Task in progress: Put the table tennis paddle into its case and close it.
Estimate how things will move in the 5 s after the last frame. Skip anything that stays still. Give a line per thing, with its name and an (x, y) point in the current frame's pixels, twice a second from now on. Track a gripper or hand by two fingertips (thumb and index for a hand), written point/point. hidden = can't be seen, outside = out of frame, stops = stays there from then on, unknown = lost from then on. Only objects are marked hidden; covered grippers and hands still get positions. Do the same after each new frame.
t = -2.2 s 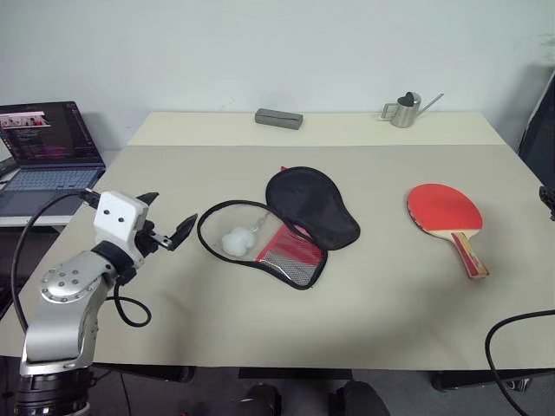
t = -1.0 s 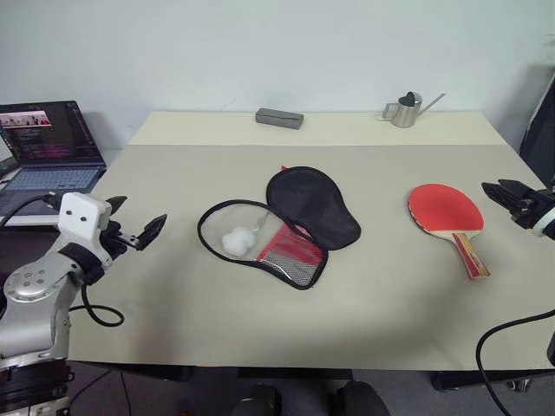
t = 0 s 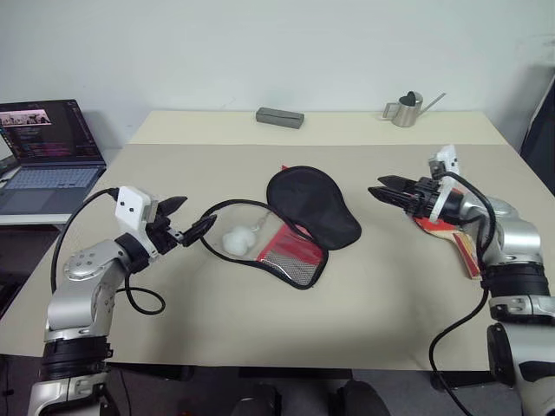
red table tennis paddle: (449, 219) (445, 218) (439, 216) (434, 214) (430, 211) (430, 211) (430, 211) (430, 211) (430, 211) (435, 213) (439, 214)
red and black paddle case: (284, 227) (280, 227) (276, 227) (273, 227) (269, 227) (291, 214) (305, 209) (303, 214) (307, 216) (310, 217) (313, 217)
white plush zipper charm: (239, 241) (236, 242) (232, 242) (228, 243) (224, 244) (245, 223) (261, 206) (262, 205) (263, 205) (267, 205) (270, 205)
left gripper: (187, 198)/(218, 215) (203, 197)/(229, 216) (213, 190)/(237, 211) (216, 188)/(240, 210) (215, 188)/(239, 211) (223, 194)/(246, 218) (235, 199)/(255, 224) (242, 201)/(261, 227) (243, 202)/(262, 228) (262, 197)/(280, 228) (284, 195)/(299, 231)
right gripper: (368, 189)/(377, 179) (347, 198)/(361, 187) (328, 205)/(348, 194) (320, 209)/(339, 198) (320, 212)/(329, 205) (343, 204)/(347, 200) (355, 205)/(358, 203) (353, 216)/(356, 214) (360, 213)/(371, 211) (383, 208)/(409, 198) (414, 214)/(447, 199)

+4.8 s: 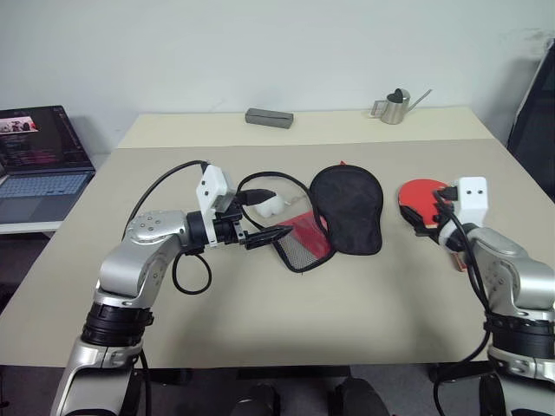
red table tennis paddle: (439, 214) (439, 214) (439, 214) (436, 209) (433, 192) (379, 185) (348, 191) (345, 197) stops
left gripper: (277, 193)/(293, 228) (295, 198)/(308, 236) (296, 200)/(308, 237) (284, 197)/(297, 233) (253, 189)/(271, 222) (240, 187)/(260, 219) (236, 189)/(257, 220) (230, 189)/(252, 218) (220, 188)/(244, 215) (211, 187)/(236, 211) (203, 201)/(228, 220)
right gripper: (400, 205)/(434, 191) (436, 228)/(466, 211) (434, 240)/(460, 219) (434, 235)/(451, 217) (437, 219)/(450, 202) (384, 212)/(397, 198) (353, 217)/(365, 205) (345, 216)/(361, 202) (337, 206)/(360, 189) (329, 196)/(360, 177) (353, 206)/(381, 189)

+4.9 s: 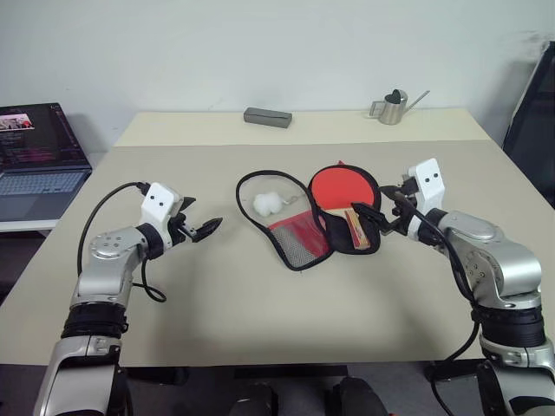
red table tennis paddle: (346, 199) (346, 199) (349, 199) (350, 199) (350, 199) (350, 199) (350, 199) (350, 199) (348, 199) (341, 198) (334, 197)
red and black paddle case: (311, 217) (311, 217) (321, 209) (338, 198) (349, 200) (349, 206) (349, 207) (349, 207) (348, 207) (341, 206) (334, 205)
left gripper: (197, 199)/(223, 218) (228, 206)/(251, 225) (267, 193)/(284, 216) (309, 188)/(326, 214) (331, 186)/(347, 212) (334, 182)/(351, 209) (309, 170)/(327, 198) (278, 174)/(292, 206) (269, 171)/(285, 205) stops
right gripper: (351, 204)/(379, 188) (362, 213)/(389, 193) (382, 218)/(404, 195) (405, 221)/(426, 193) (408, 218)/(429, 190) (404, 213)/(426, 185) (394, 211)/(416, 190) (375, 204)/(398, 194) (366, 211)/(391, 205) (355, 214)/(379, 207) (348, 211)/(369, 206)

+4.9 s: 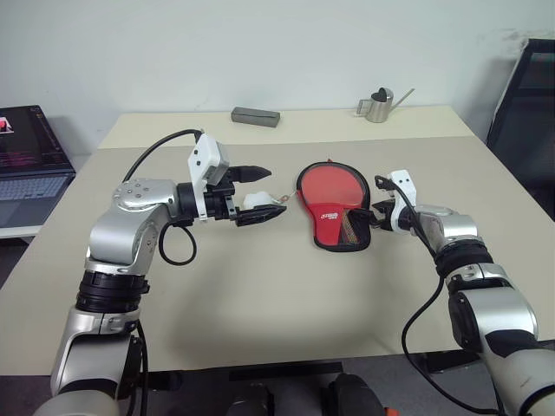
red table tennis paddle: (334, 198) (333, 196) (332, 196) (331, 196) (335, 203) (341, 214) (347, 229) (355, 247) (363, 263) (367, 266) (371, 269)
red and black paddle case: (335, 205) (333, 203) (332, 202) (331, 202) (335, 209) (342, 221) (348, 238) (356, 258) (364, 276) (368, 279) (372, 281)
white plush zipper charm: (258, 204) (257, 204) (256, 204) (255, 204) (257, 203) (261, 203) (267, 202) (281, 206) (293, 210) (296, 213) (299, 215)
left gripper: (271, 172)/(287, 208) (271, 172)/(287, 208) (267, 182)/(282, 217) (265, 185)/(280, 219) (268, 194)/(282, 230) (273, 213)/(283, 253) (278, 232)/(283, 276) (281, 244)/(283, 290) (285, 256)/(283, 304) stops
right gripper: (348, 211)/(371, 205) (349, 211)/(361, 209) (349, 211)/(356, 209) (349, 211)/(356, 209) (353, 218)/(360, 217) (360, 231)/(367, 230) (368, 249)/(375, 247) (375, 270)/(383, 269) (383, 290)/(392, 288) (388, 292)/(397, 291) (401, 291)/(418, 282)

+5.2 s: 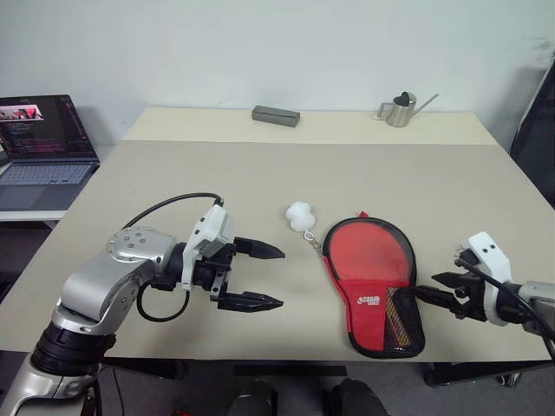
white plush zipper charm: (300, 217) (298, 216) (298, 216) (298, 216) (294, 216) (294, 216) (292, 217) (290, 220) (294, 218) (299, 215) (309, 205)
left gripper: (285, 256)/(284, 303) (282, 250)/(284, 294) (271, 221)/(283, 257) (266, 205)/(285, 232) (288, 204)/(305, 222) (293, 206)/(309, 224) (292, 210)/(306, 225) (290, 216)/(301, 227) (294, 213)/(305, 225) (299, 210)/(308, 223) (308, 199)/(317, 211)
right gripper: (408, 290)/(431, 276) (388, 271)/(408, 245) (357, 268)/(374, 240) (345, 270)/(362, 244) (338, 265)/(355, 239) (334, 262)/(352, 238) (332, 263)/(352, 239) (331, 264)/(350, 241) (326, 262)/(347, 240) (322, 260)/(345, 239) (324, 263)/(349, 242)

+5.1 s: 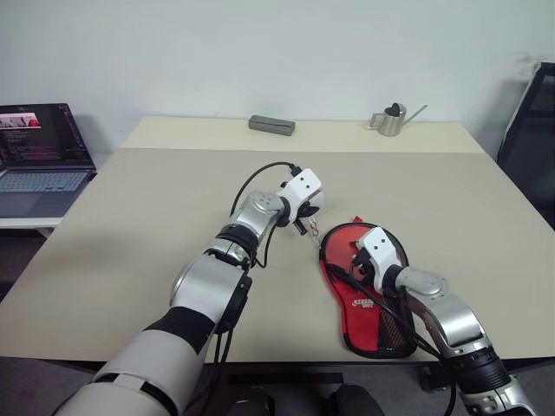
white plush zipper charm: (311, 202) hidden hidden hidden hidden (330, 209) (338, 207) (339, 205) (342, 205) stops
left gripper: (310, 196)/(319, 208) (322, 190)/(330, 202) (333, 188)/(340, 198) (340, 193)/(349, 204) (328, 183)/(346, 197) (297, 162)/(320, 175) (280, 200)/(294, 224) (326, 233)/(338, 265) (361, 249)/(374, 282) (388, 257)/(401, 293) (394, 265)/(408, 302)
right gripper: (325, 264)/(350, 244) (328, 270)/(353, 250) (330, 275)/(355, 255) (331, 278)/(356, 258) (328, 277)/(354, 257) (325, 274)/(350, 254) (341, 273)/(364, 253) (381, 282)/(400, 260) (403, 306)/(424, 281) (407, 307)/(429, 282) (414, 302)/(435, 278)
human hand: outside outside outside (58, 191)/(91, 222) (43, 189)/(92, 218) outside outside outside outside outside outside

